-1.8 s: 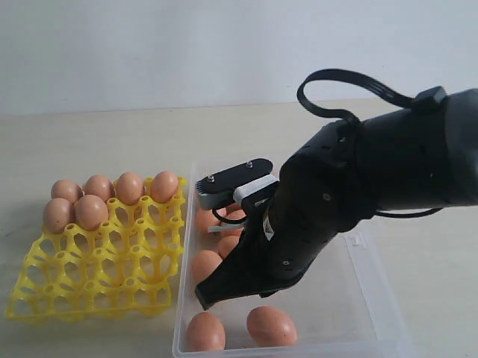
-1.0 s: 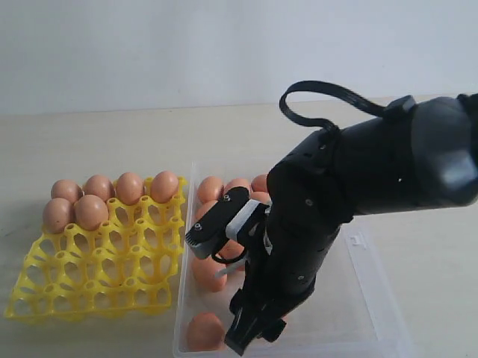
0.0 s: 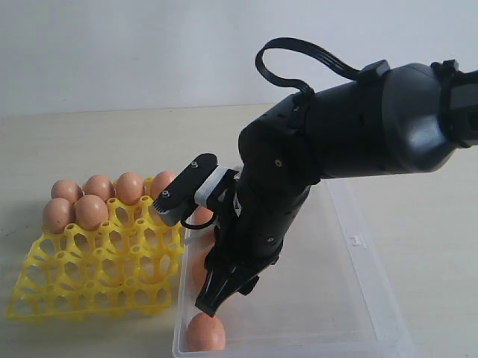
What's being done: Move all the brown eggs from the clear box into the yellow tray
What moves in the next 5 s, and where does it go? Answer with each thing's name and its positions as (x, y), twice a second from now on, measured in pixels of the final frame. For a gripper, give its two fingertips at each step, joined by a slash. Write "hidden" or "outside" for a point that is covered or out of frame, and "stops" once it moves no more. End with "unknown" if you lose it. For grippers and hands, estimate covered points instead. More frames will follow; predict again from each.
brown egg: hidden (142, 150) (128, 163) (131, 177) (131, 196) (127, 208) stops
brown egg: (208, 270) (208, 270) (208, 270) (208, 270) (208, 270) (208, 270) (208, 270) (208, 270) (207, 270) (203, 267) (198, 265)
brown egg: (205, 333) (205, 333) (205, 333) (205, 333) (205, 333) (205, 333) (205, 333) (205, 333) (204, 332) (197, 331) (190, 329)
clear plastic box: (284, 258) (284, 258) (284, 258) (284, 258) (284, 258) (284, 258) (284, 258) (284, 258) (283, 258) (276, 258) (270, 257)
robot's right gripper: (223, 288)/(244, 256) (194, 242)/(218, 213) (122, 180)/(149, 156) (135, 198)/(154, 169) (142, 209)/(155, 179) (142, 223)/(156, 186) (165, 180)/(183, 144) (217, 216)/(244, 183) (226, 258)/(259, 219) (215, 264)/(249, 228) (219, 267)/(245, 239)

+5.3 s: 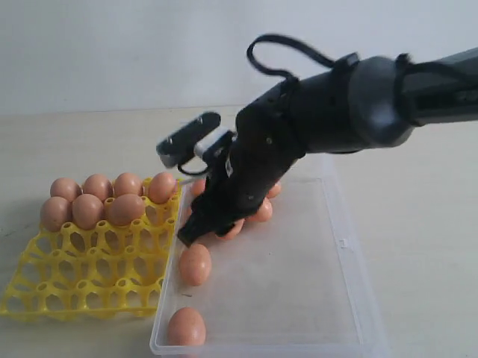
brown egg: hidden (198, 156) (180, 172) (167, 186) (161, 187) (154, 179) (146, 167) (143, 177) hidden (156, 209) (156, 209)
robot's right gripper: (209, 236)/(234, 212) (176, 178)/(199, 151) (162, 193)/(178, 164) (154, 201)/(169, 171) (141, 204)/(156, 175) (116, 181)/(139, 154) (124, 177)/(154, 156) (127, 195)/(157, 177) (123, 198)/(160, 180) (212, 185)/(220, 179) (198, 241)/(229, 229)

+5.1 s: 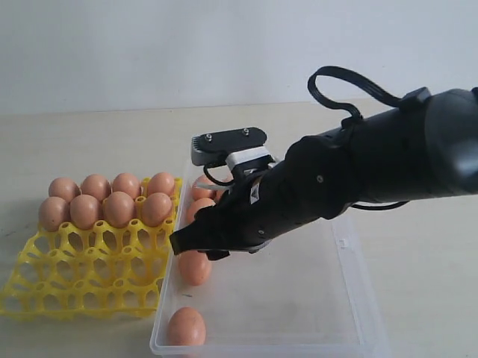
brown egg: (195, 264) (195, 264) hidden hidden (157, 153) hidden hidden hidden hidden hidden hidden
robot's right gripper: (196, 245)/(231, 233) (190, 251)/(226, 242) (180, 263)/(216, 252) (182, 266)/(214, 253) (151, 178)/(180, 153) (66, 222)/(88, 189) (44, 249)/(64, 215) (42, 252)/(62, 218) (41, 258)/(66, 211) (151, 194)/(181, 167) (163, 307)/(208, 280)

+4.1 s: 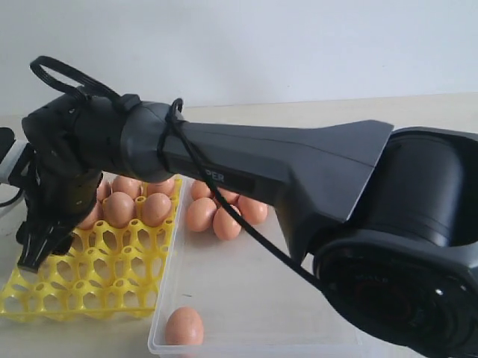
brown egg: (184, 328) (184, 328) (184, 328) (180, 313) (159, 240) (142, 181) hidden hidden hidden (77, 236) (77, 236)
brown egg: (252, 207) hidden hidden hidden hidden (252, 207) hidden hidden hidden (257, 206) (263, 206)
robot's right gripper: (46, 247)/(71, 200) (164, 229)/(197, 202) (158, 311)/(203, 284) (163, 336)/(207, 308) (165, 345)/(201, 320) (111, 187)/(147, 161) (47, 231)/(77, 199) (54, 236)/(83, 209) (119, 207)/(147, 182) (211, 215)/(251, 204) (207, 227)/(239, 219)

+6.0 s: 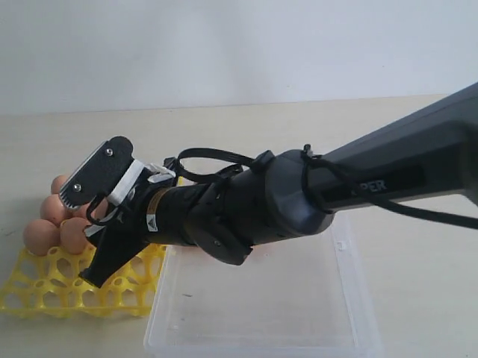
brown egg: hidden hidden hidden (256, 222) hidden hidden hidden (109, 176) (122, 209) (143, 211) (149, 235)
robot's right gripper: (89, 232)/(117, 199) (82, 236)/(111, 205) (87, 243)/(121, 206) (232, 202)/(246, 174) (250, 226)/(262, 182) (245, 243)/(256, 202) (208, 201)/(222, 171) (88, 209)/(119, 181) (105, 232)/(137, 207) (120, 227)/(163, 204) (188, 191)/(224, 186)

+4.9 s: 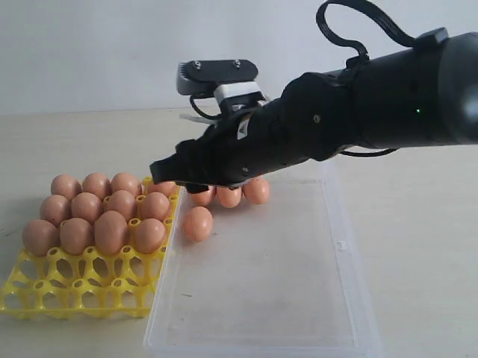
brown egg: (198, 224) (198, 224) hidden hidden hidden hidden hidden hidden hidden (20, 266) (20, 266)
robot's right gripper: (170, 176)/(207, 167) (199, 212)/(233, 210) (187, 207)/(220, 205) (187, 221)/(217, 220) (163, 177)/(195, 169) outside/(31, 206) outside/(21, 234) outside/(16, 244) (5, 245)/(55, 222) (123, 211)/(124, 210) (237, 178)/(251, 170)

